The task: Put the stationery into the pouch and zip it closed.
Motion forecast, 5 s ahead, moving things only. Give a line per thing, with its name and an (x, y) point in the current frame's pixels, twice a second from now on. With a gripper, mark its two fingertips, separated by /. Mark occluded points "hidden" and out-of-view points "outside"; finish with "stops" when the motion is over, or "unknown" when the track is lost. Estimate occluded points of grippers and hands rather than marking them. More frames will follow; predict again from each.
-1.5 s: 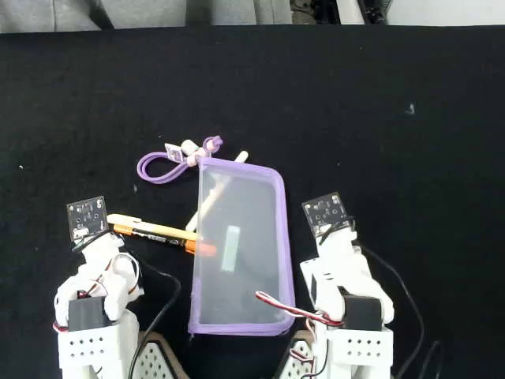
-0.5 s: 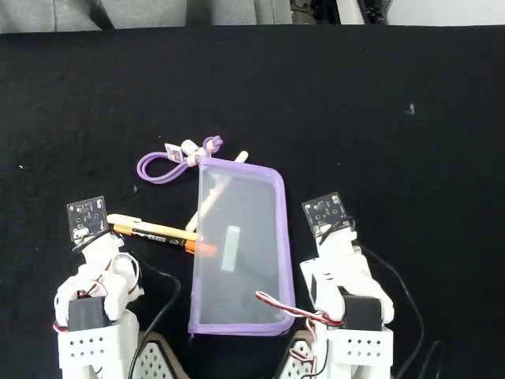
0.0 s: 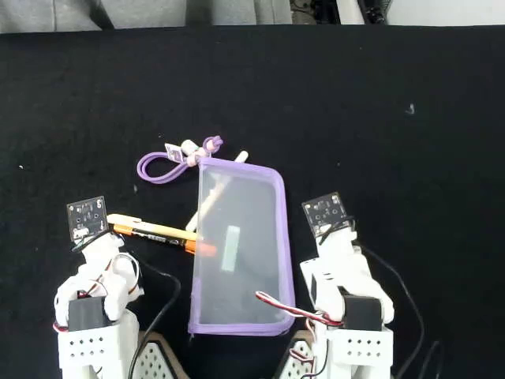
green and white glue stick: (206, 164) (206, 164) (206, 164) (206, 164) (206, 164) hidden (189, 175) stops
right gripper: (317, 227)/(327, 225) (323, 185)/(333, 183) (328, 143)/(339, 141) (303, 106)/(315, 104) (234, 123)/(247, 117) (199, 149)/(206, 132) (189, 161)/(193, 136) (189, 163)/(193, 139) (193, 159)/(196, 142) (194, 157)/(196, 146) (185, 132)/(190, 124)

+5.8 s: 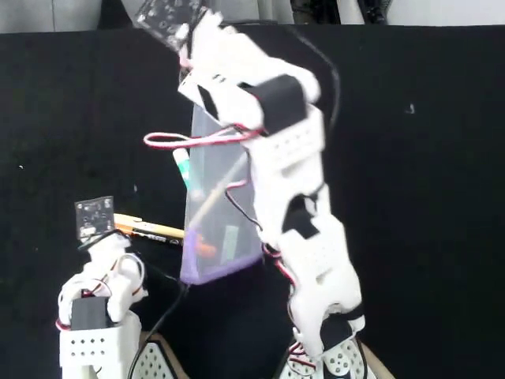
translucent purple zipper pouch: (229, 189) (233, 174) (236, 161) (232, 156) (228, 150) (224, 148) (223, 156) (225, 159) (226, 157) (230, 161) (225, 157)
green and white glue stick: (187, 175) (187, 175) (187, 175) (187, 175) (187, 175) (187, 175) (187, 175) (187, 175) (187, 175) hidden (174, 180)
left gripper: (107, 235)/(117, 235) (130, 231)/(147, 234) (149, 224)/(174, 228) (155, 197)/(185, 206) (160, 171)/(197, 183) (162, 148)/(205, 162) (186, 155)/(226, 175) (205, 165)/(242, 190) (200, 166)/(238, 189) (201, 166)/(235, 186) (204, 161)/(229, 178)
right gripper: (188, 71)/(195, 65) (195, 62)/(203, 56) (199, 56)/(208, 50) (191, 60)/(201, 54) (182, 64)/(194, 57) (177, 70)/(189, 63) (196, 105)/(206, 98) (202, 129)/(211, 123) (193, 143)/(203, 136) (196, 160)/(205, 153) (210, 165)/(233, 144)

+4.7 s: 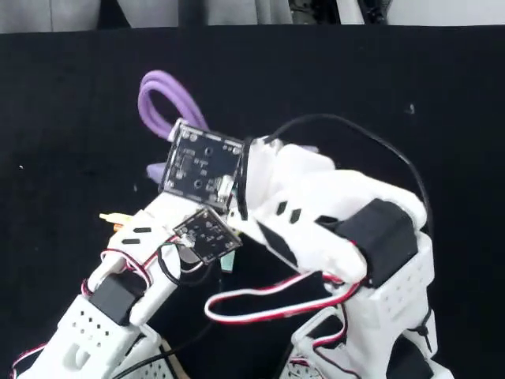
translucent purple zipper pouch: (231, 164) (221, 157) (213, 165) (211, 156) (209, 146) (208, 139) (206, 137) (204, 136) (204, 137) (203, 139) (202, 144)
left gripper: (204, 166)/(234, 185) (204, 163)/(226, 179) (207, 177)/(218, 190) (206, 166)/(218, 181) (206, 155)/(217, 173) (205, 148)/(216, 167) (202, 146)/(214, 165) (200, 144)/(213, 164) (201, 145)/(214, 164) stops
right gripper: (200, 167)/(210, 159) (223, 157)/(250, 130) (260, 129)/(287, 101) (250, 145)/(282, 113) (241, 160)/(277, 125) (229, 177)/(265, 139) (212, 197)/(243, 157) (202, 204)/(225, 170) (213, 182)/(227, 161) (239, 145)/(254, 129) (261, 104)/(275, 90)

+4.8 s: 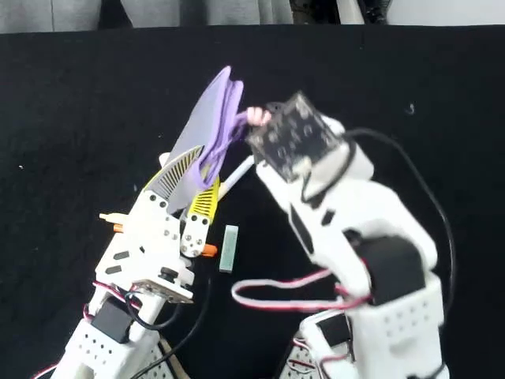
right gripper: (251, 120)/(267, 104) (276, 79)/(287, 69) (298, 57)/(309, 50) (359, 46)/(369, 41) (301, 52)/(320, 41) (261, 125)/(287, 107) (230, 158)/(262, 132) (216, 164)/(245, 139) (214, 163)/(240, 140) (215, 162)/(243, 138) (215, 161)/(239, 141)

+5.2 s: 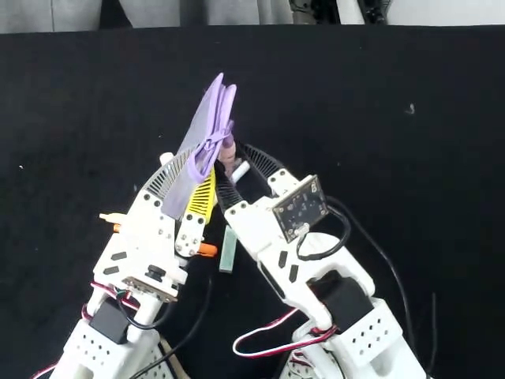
translucent purple zipper pouch: (199, 146) (203, 148) (211, 153) (217, 155) (216, 155) (210, 151) (210, 151) (198, 141) (189, 131) stops
left gripper: (199, 145)/(213, 162) (203, 148)/(216, 164) (213, 152)/(226, 170) (218, 154)/(230, 173) (218, 154)/(230, 173) (211, 152)/(223, 168) (211, 152)/(223, 168) (194, 143)/(208, 157) (175, 135)/(191, 146) (162, 133)/(181, 141) (166, 131)/(187, 139)
right gripper: (215, 160)/(237, 143) (219, 159)/(241, 139) (230, 156)/(249, 148) (271, 114)/(283, 98) (304, 59)/(316, 49) (356, 45)/(366, 40) (378, 55)/(389, 50) (345, 67)/(375, 62) (290, 116)/(328, 101) (242, 189)/(277, 158) (230, 193)/(261, 161)

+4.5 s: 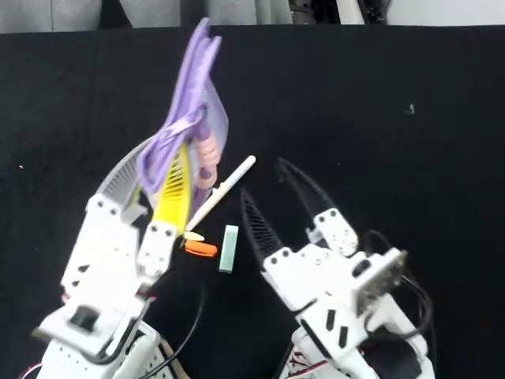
translucent purple zipper pouch: (187, 126) (189, 128) (191, 129) (192, 130) (194, 135) (189, 137) (182, 137) (189, 148) (191, 157) stops
left gripper: (162, 133)/(181, 141) (166, 131)/(187, 139) (170, 128)/(192, 137) (171, 128)/(193, 135) (169, 129)/(193, 133) (158, 136)/(183, 140) (147, 144)/(173, 149) (161, 146)/(188, 155) (169, 142)/(197, 149) (171, 133)/(197, 141) (173, 131)/(198, 139)
right gripper: (242, 189)/(277, 158) (230, 193)/(261, 161) (217, 197)/(245, 164) (201, 206)/(230, 171) (228, 188)/(249, 164) (323, 101)/(343, 85) outside outside outside outside outside

